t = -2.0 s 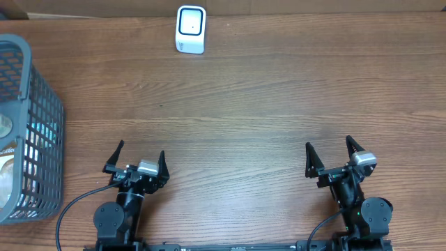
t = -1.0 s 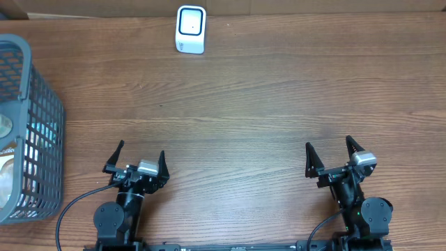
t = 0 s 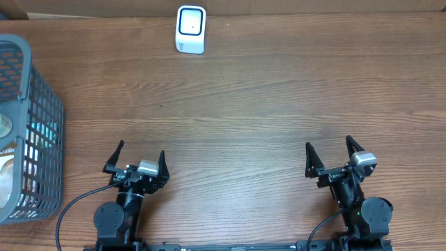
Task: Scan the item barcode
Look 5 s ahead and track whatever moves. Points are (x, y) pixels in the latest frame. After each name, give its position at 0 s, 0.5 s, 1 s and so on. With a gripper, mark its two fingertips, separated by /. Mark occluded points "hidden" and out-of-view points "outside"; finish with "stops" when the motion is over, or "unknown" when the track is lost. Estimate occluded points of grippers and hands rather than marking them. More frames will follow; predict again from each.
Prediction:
left gripper: (123, 141)/(163, 151) (123, 141)/(163, 151) (123, 141)/(163, 151) (123, 141)/(163, 151) (123, 141)/(163, 151) (119, 143)/(161, 148) (88, 106)/(147, 109) (56, 70)/(132, 71) outside outside outside

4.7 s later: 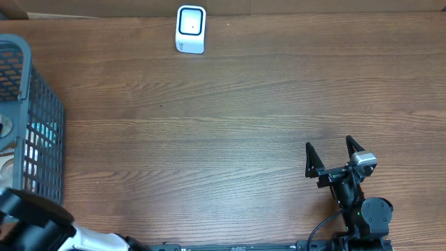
brown and white snack pouch: (6, 169) (6, 169) (6, 169) (6, 169) (6, 169) (4, 156) (6, 107) (55, 89) (131, 104) (193, 116) (193, 116)
left gripper: outside outside (1, 145)/(14, 142) (2, 154)/(15, 152) (3, 158)/(11, 156) (1, 143)/(6, 142) (1, 97)/(7, 97) (49, 83)/(61, 83) (129, 99)/(149, 99) (190, 100)/(218, 100) (133, 51)/(174, 51)

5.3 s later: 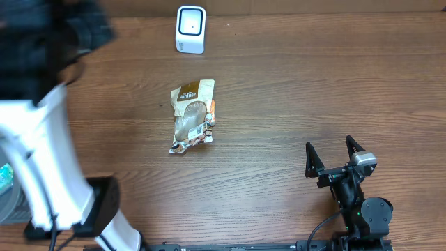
teal wrapped packet: hidden (40, 134) (40, 134) (42, 134) (40, 129) (3, 82) (174, 88) (233, 119) (245, 125) stops
left gripper: (59, 31)/(108, 31) outside (7, 130)/(22, 126) (22, 133)/(42, 130) (31, 135)/(43, 132) outside (165, 79)/(171, 83) (225, 109)/(239, 111) (156, 63)/(186, 62) outside (0, 164)/(14, 160)

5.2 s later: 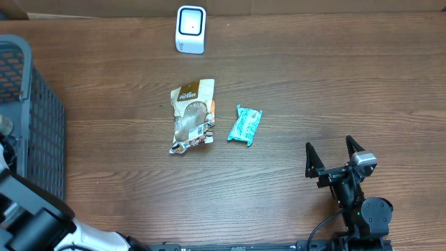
small teal tissue pack: hidden hidden hidden hidden hidden hidden (123, 107) (146, 124) (160, 136) stops
left gripper: (0, 164)/(14, 160) (0, 168)/(14, 164) (0, 173)/(14, 167) (0, 175)/(13, 170) (0, 177)/(11, 174) outside (115, 112)/(128, 113) (139, 124)/(151, 125) (101, 104)/(120, 102) (10, 56)/(42, 52) (6, 85)/(27, 75)

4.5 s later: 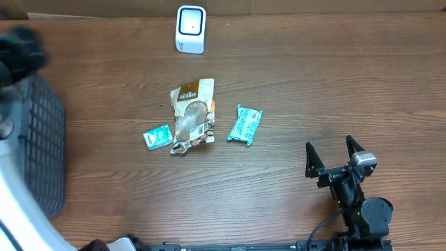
jar with green lid: (2, 125) (2, 125) (2, 125) (2, 125) (2, 125) (7, 117) (31, 66) (114, 49) (240, 85) (272, 112) (272, 115)
left gripper: (10, 56)/(42, 52) (6, 85)/(27, 75) (2, 115)/(12, 97) (0, 127)/(7, 106) (0, 128)/(7, 110) (2, 121)/(10, 106) (25, 80)/(35, 61) (107, 64)/(119, 44) (233, 91)/(246, 77) (267, 113)/(283, 110) (266, 115)/(286, 122)

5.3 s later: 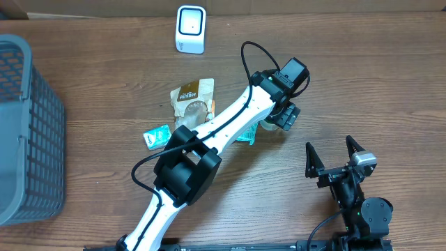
left gripper: (265, 115)/(289, 125) (254, 91)/(277, 98) (132, 54)/(161, 52) (89, 59)/(113, 58) stops
right gripper: (308, 143)/(348, 136) (308, 143)/(348, 136) (308, 143)/(348, 136) (307, 144)/(347, 136) (304, 143)/(343, 132) (309, 126)/(353, 114) (295, 110)/(333, 102) (278, 99)/(309, 91) (263, 95)/(288, 93) (264, 99)/(288, 99) (265, 104)/(287, 105)

